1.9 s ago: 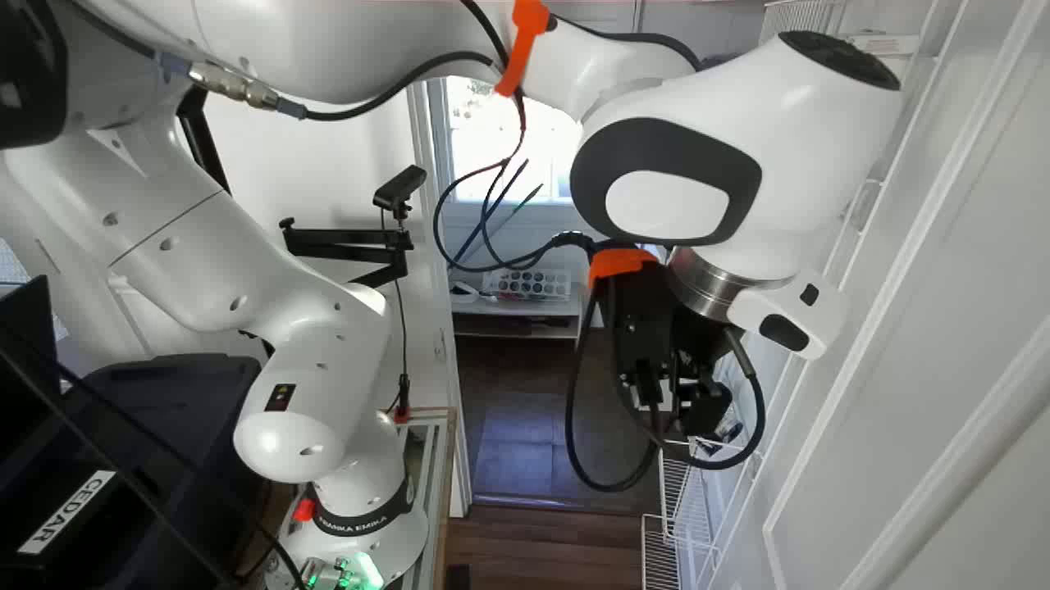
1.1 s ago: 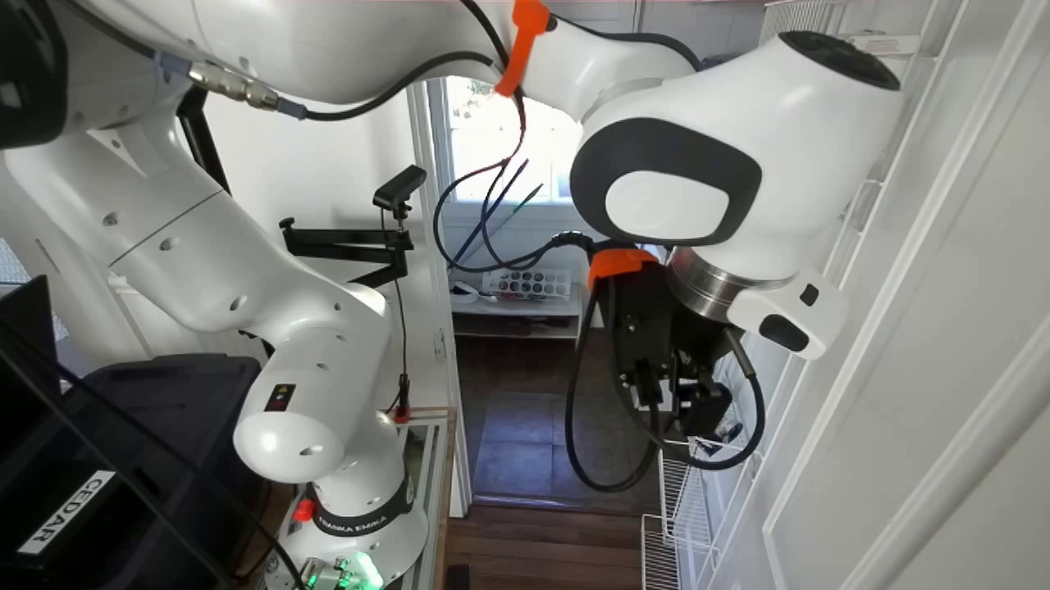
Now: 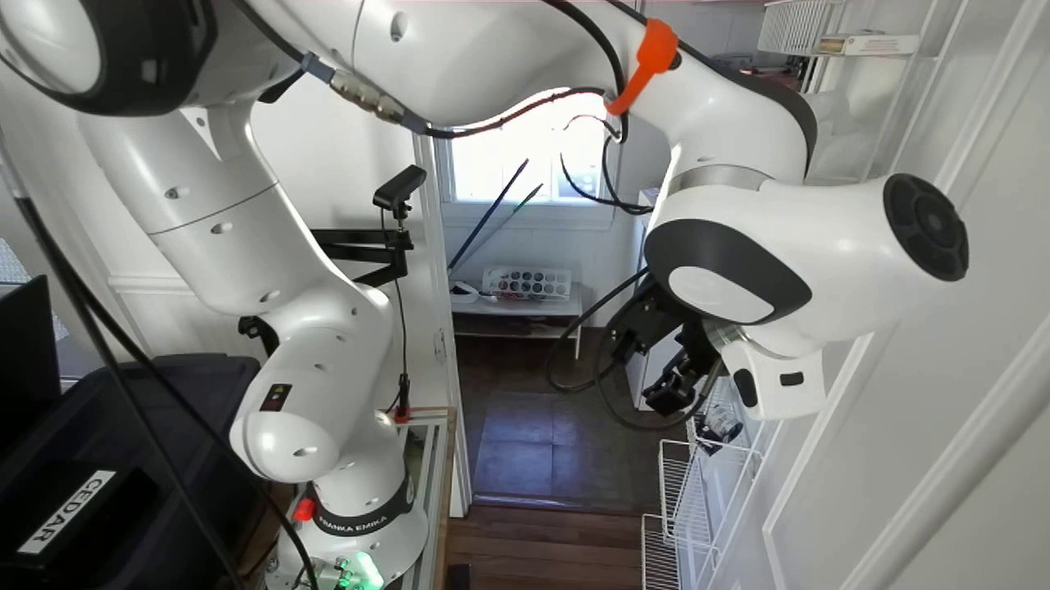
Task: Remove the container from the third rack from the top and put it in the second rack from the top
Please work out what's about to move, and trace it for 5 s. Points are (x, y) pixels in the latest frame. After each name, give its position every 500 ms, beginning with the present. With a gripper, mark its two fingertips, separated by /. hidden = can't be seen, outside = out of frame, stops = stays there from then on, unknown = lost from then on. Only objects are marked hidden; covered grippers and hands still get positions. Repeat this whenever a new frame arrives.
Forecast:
gripper: (650, 399)/(680, 349) (651, 374)/(694, 333) (640, 362)/(683, 324) (644, 315)/(698, 290) (680, 287)/(740, 276) (698, 280)/(759, 277) (713, 275)/(774, 278) (719, 270)/(780, 276) (723, 267)/(780, 275) (728, 268)/(776, 276) (743, 269)/(774, 274)

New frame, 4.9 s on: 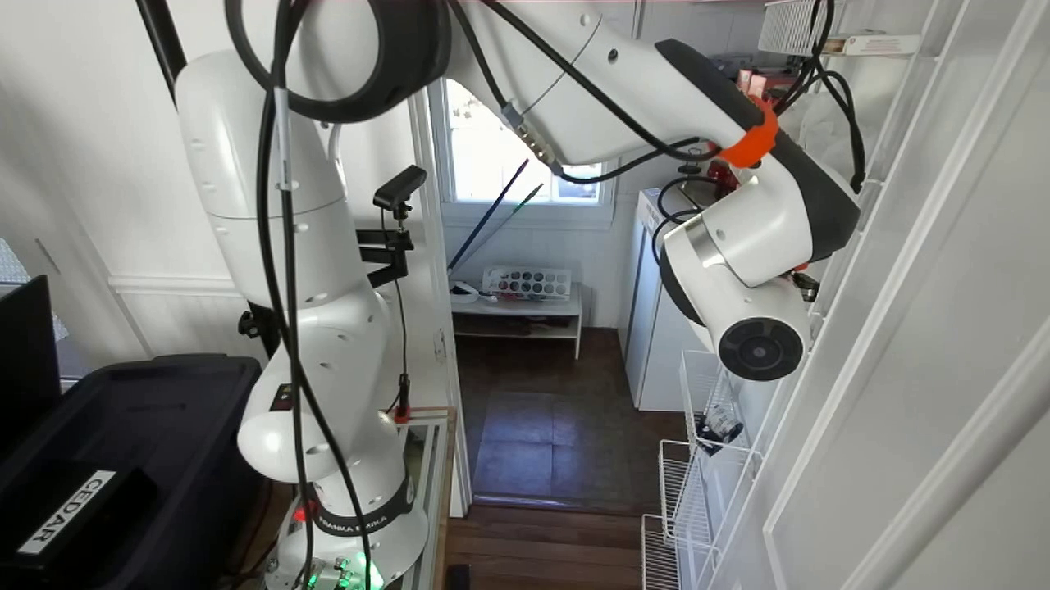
small container with brown contents: hidden hidden hidden hidden hidden (727, 239) (721, 191) (746, 160) hidden hidden hidden
gripper: (742, 269)/(773, 274) (750, 258)/(782, 262) (758, 247)/(792, 249) (751, 254)/(787, 253) (743, 267)/(781, 264) (722, 226)/(760, 224) (711, 158)/(750, 158) (745, 110)/(786, 109) (767, 101)/(810, 98) (773, 117)/(816, 109) (776, 132)/(818, 121)

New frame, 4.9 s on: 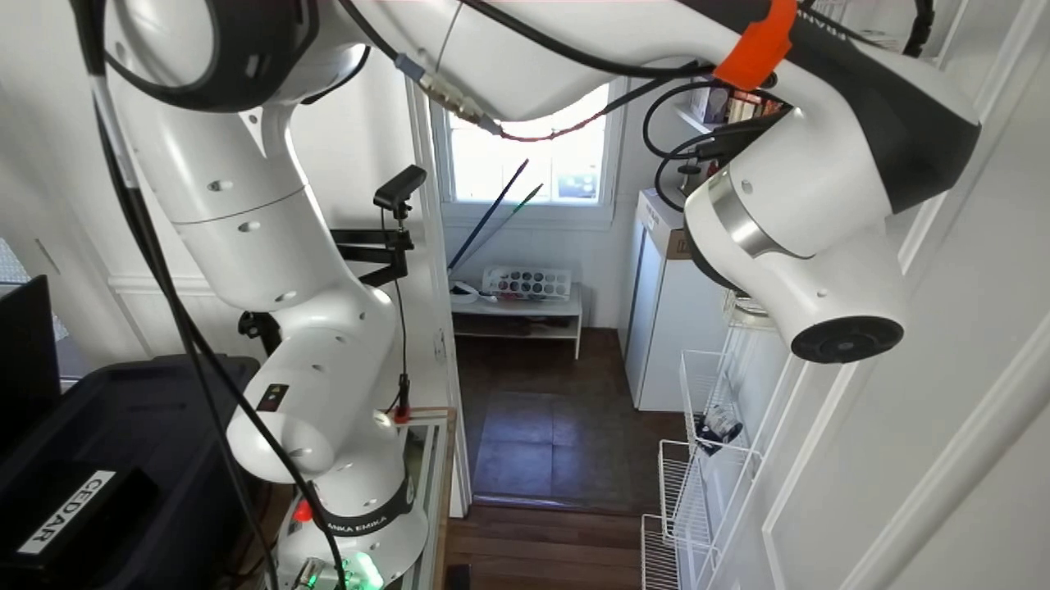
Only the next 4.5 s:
gripper: (776, 130)/(817, 120) (782, 136)/(823, 125) (785, 145)/(826, 136) (779, 151)/(819, 149) (775, 150)/(836, 150) (756, 155)/(832, 152) (734, 182)/(811, 159) (736, 203)/(807, 149) (744, 232)/(801, 157) (765, 247)/(816, 158)

